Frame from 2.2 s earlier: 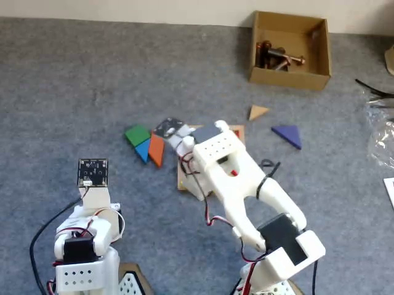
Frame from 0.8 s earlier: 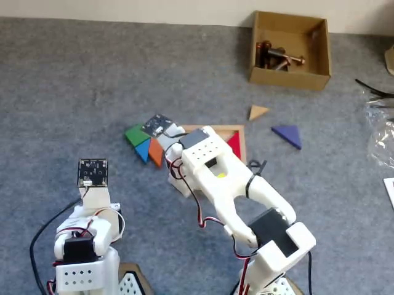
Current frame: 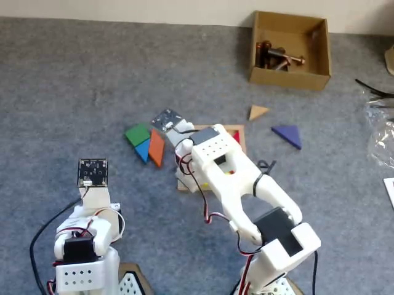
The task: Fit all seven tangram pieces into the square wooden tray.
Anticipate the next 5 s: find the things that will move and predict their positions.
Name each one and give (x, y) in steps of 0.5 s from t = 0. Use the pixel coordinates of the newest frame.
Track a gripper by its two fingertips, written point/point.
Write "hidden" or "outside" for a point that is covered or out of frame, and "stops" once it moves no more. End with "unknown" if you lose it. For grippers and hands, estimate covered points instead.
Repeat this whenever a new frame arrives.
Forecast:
right gripper: (199, 167)/(203, 163) (209, 167)/(213, 163) (238, 158)/(243, 155) (261, 158)/(266, 155) (263, 168)/(268, 166) (258, 175)/(263, 174) (258, 175)/(263, 173) (256, 178)/(261, 176) (256, 178)/(261, 176) (259, 176)/(264, 175) (265, 172)/(270, 172)

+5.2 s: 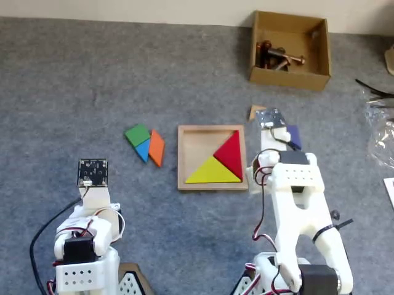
right gripper: (268, 171)/(273, 170) (281, 174)/(286, 174) (296, 169)/(301, 170) (303, 151)/(308, 151) (303, 130)/(308, 130) (298, 121)/(303, 119) (294, 126)/(300, 122) (290, 134)/(299, 127) (286, 136)/(297, 126) (283, 136)/(295, 124) (283, 139)/(295, 125)

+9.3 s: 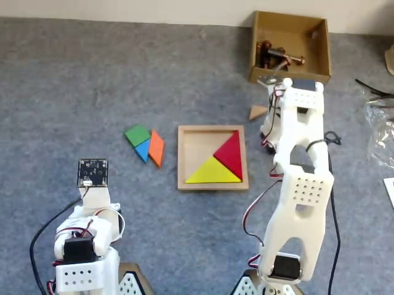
right gripper: (279, 141)/(292, 128) (275, 140)/(288, 128) (273, 140)/(286, 128) (270, 140)/(283, 128) (269, 140)/(282, 128) (272, 141)/(285, 128) (275, 141)/(288, 129) (275, 143)/(288, 131) (278, 141)/(289, 130) (278, 141)/(289, 130) (277, 137)/(288, 126)

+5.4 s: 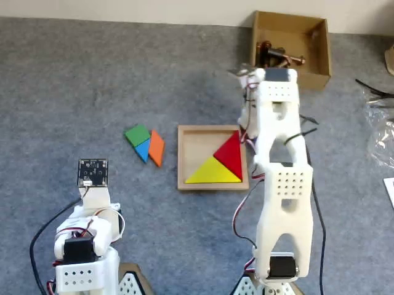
purple triangle tangram piece: (261, 136) hidden (217, 125) (197, 134) (198, 136) (199, 139) (199, 141) hidden hidden hidden hidden
right gripper: (257, 140)/(268, 128) (238, 126)/(247, 114) (215, 130)/(219, 116) (196, 140)/(198, 124) (197, 142)/(199, 127) (198, 144)/(200, 129) (198, 146)/(201, 131) (198, 146)/(203, 131) (198, 146)/(205, 130) (195, 144)/(204, 128) (188, 138)/(198, 123)

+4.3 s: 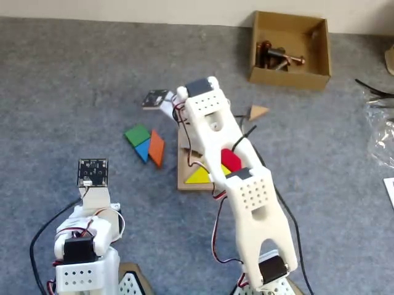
right gripper: (198, 146)/(206, 130) (191, 140)/(200, 125) (184, 134)/(195, 120) (177, 128)/(190, 115) (196, 126)/(208, 116) (216, 124)/(227, 116) (223, 130)/(229, 126) (214, 142)/(219, 138) (208, 144)/(213, 140) (208, 140)/(213, 136) (210, 138)/(215, 134)

